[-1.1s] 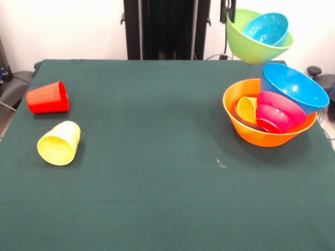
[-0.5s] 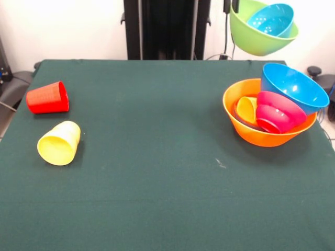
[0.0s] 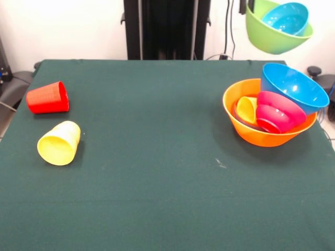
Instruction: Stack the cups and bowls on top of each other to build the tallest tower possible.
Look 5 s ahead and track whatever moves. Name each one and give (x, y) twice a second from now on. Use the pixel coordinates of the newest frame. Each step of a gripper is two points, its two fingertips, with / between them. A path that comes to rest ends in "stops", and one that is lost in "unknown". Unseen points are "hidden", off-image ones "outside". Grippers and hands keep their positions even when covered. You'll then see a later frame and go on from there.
green bowl: (278, 26) (298, 30) (296, 41) (287, 51) (282, 63) (277, 68) (268, 69) (258, 69) (253, 69) (259, 70) (264, 70)
small turquoise bowl: (285, 22) (305, 25) (302, 38) (293, 49) (286, 65) (282, 67) (273, 63) (260, 62) (250, 63) (254, 62) (266, 62)
large blue bowl: (293, 90) (293, 90) (293, 90) (287, 87) (277, 84) (274, 83) (268, 81) (260, 81) (255, 83) (261, 81) (265, 80)
pink bowl: (280, 112) (280, 112) (280, 112) (275, 115) (274, 117) (275, 117) (282, 116) (289, 115) (292, 113) stops
gripper: (250, 13)/(250, 13) (270, 19)/(270, 19) (267, 30)/(267, 30) (258, 39)/(258, 39) (254, 51)/(254, 51) (244, 63)/(244, 63) (236, 70)/(234, 70) (231, 81)/(214, 77) (227, 87)/(210, 84) (241, 83)/(223, 80) (264, 73)/(244, 71)

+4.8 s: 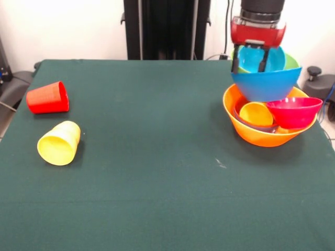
green bowl: (265, 71) (262, 69) (259, 69) stops
gripper: (258, 76)/(239, 74) (261, 73)/(242, 70) (242, 70)/(222, 66) (246, 41)/(225, 37) (228, 29)/(207, 24) (173, 67)/(153, 61) (164, 98)/(145, 93) (176, 114)/(157, 110) (171, 114)/(152, 111) (168, 111)/(148, 108) (151, 113)/(131, 111)

